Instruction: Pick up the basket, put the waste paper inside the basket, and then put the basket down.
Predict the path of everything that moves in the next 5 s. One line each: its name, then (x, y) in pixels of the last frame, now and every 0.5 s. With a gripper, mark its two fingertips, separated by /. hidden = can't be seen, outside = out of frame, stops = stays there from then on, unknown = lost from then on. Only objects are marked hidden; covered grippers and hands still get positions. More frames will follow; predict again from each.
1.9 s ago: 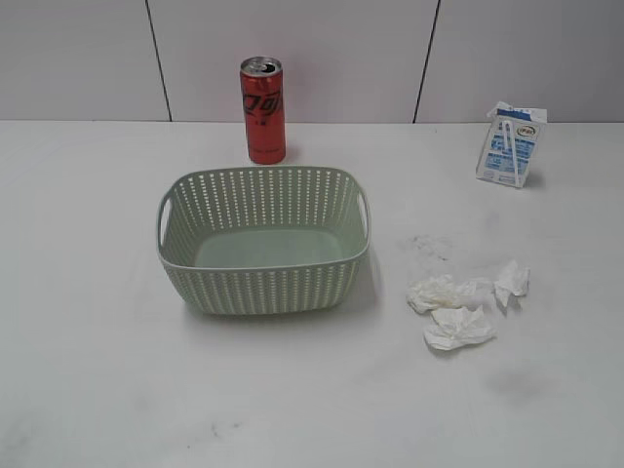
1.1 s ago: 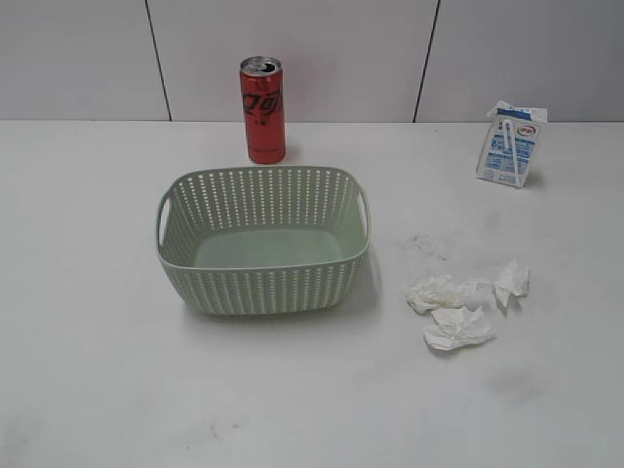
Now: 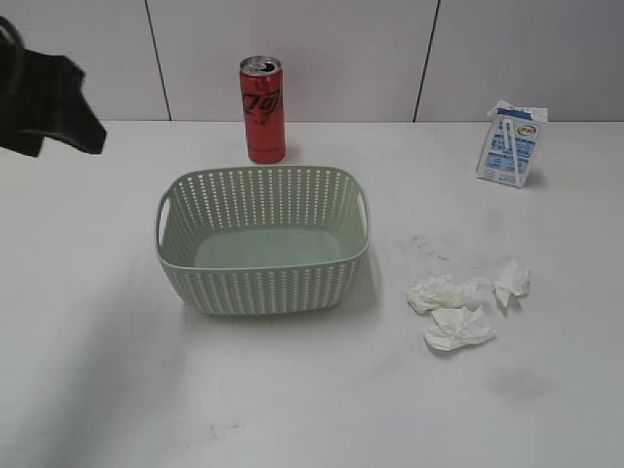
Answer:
green plastic basket: (263, 240) (263, 240) (267, 240) (271, 238) (265, 226) (257, 246) (253, 266) stops
small crumpled white tissue: (512, 283) (512, 283) (512, 283) (512, 283) (512, 283) (512, 283) (512, 283) (502, 260) (486, 222) (467, 188) (373, 249)
robot's left gripper: (38, 148)/(92, 147) (135, 191)/(186, 198) (167, 249)/(212, 251) (192, 251)/(193, 251) (168, 238)/(168, 238) (162, 262)/(162, 262) (163, 282)/(163, 282) stops
robot's right gripper: outside outside outside outside outside outside (586, 234)/outside (502, 272)/(551, 273) (514, 287)/(530, 287) (437, 172)/(440, 172) (270, 210)/(295, 199)

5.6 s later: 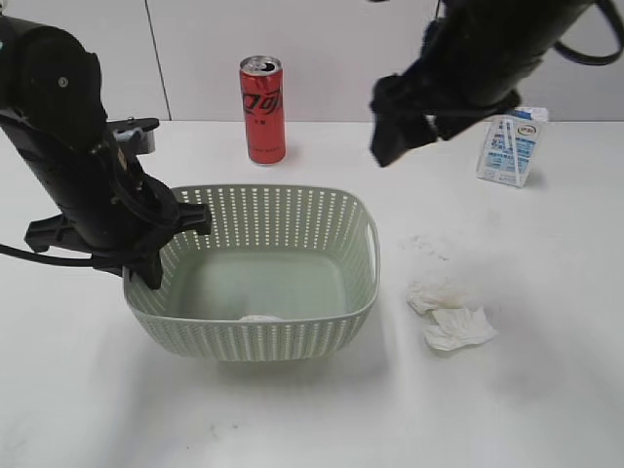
long crumpled white tissue: (438, 295) (442, 291) (446, 286) (445, 248) (356, 160) (329, 285) (338, 295) stops
wide crumpled white tissue: (459, 329) (463, 335) (468, 341) (471, 346) (471, 346) (471, 346) (471, 346) (474, 336) (483, 301) (486, 267) (339, 252)
robot's right gripper: (381, 160)/(435, 139) (426, 262)/(474, 249) (414, 307)/(457, 295) (432, 255)/(437, 254) (307, 147)/(311, 146) (265, 204)/(312, 183) (443, 245)/(489, 228) (443, 330)/(494, 320) (456, 357)/(486, 351) (462, 252)/(463, 251) (296, 155)/(309, 152)

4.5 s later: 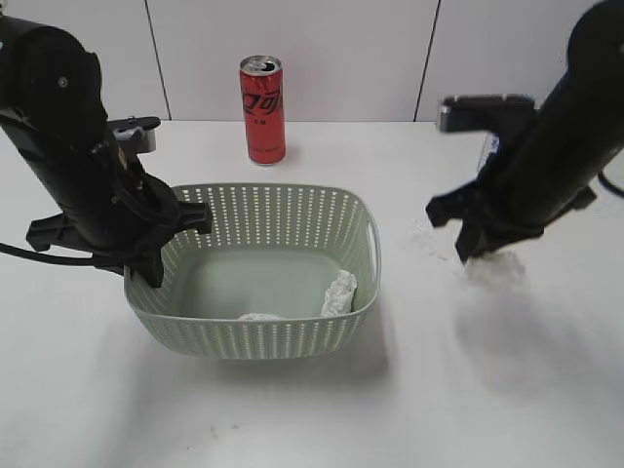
green plastic basket: (253, 270) (253, 270) (253, 269) (265, 262) (280, 252) (295, 242) stops
long crumpled white tissue: (338, 295) (338, 295) (339, 295) (347, 284) (356, 271) (366, 258) stops
wide crumpled white tissue: (492, 267) (345, 253) (294, 268) (300, 268) (311, 258) (321, 249) stops
robot's left gripper: (162, 283)/(162, 283) (162, 283)/(162, 283) (162, 283)/(162, 283) (178, 253)/(178, 253) (206, 242)/(206, 242) (196, 253)/(239, 249) (151, 214)/(218, 215) outside/(37, 169) outside outside outside
robot's right gripper: (465, 261)/(465, 261) (301, 149)/(311, 147) (307, 156)/(360, 144) (574, 144)/outside outside outside outside stops

